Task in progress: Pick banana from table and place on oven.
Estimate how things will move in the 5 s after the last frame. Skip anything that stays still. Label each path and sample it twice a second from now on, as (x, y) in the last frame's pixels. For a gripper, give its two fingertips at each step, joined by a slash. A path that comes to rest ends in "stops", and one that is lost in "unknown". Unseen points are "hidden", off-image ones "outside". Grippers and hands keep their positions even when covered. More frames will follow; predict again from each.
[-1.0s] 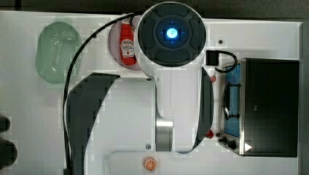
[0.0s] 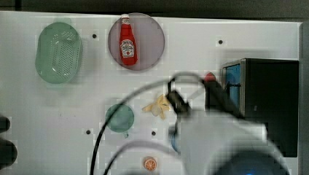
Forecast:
peeled toy banana: (158, 106) hidden (158, 106) (158, 106) (159, 106) (160, 105) (164, 102) (201, 100) (240, 97) hidden hidden
gripper: (198, 130)/(177, 101) (180, 111)/(164, 92) (173, 109)/(159, 92) (169, 110)/(157, 95) (162, 112)/(156, 105) (163, 106)/(158, 101) (168, 98)/(162, 91) (195, 84)/(187, 74) (253, 97)/(247, 88) (276, 116)/(270, 107) (275, 117)/(261, 100)

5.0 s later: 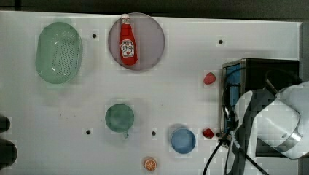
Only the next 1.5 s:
gripper: (276, 115)/(260, 98) (274, 114)/(254, 95) (236, 91)/(210, 72) (132, 95)/(99, 75)

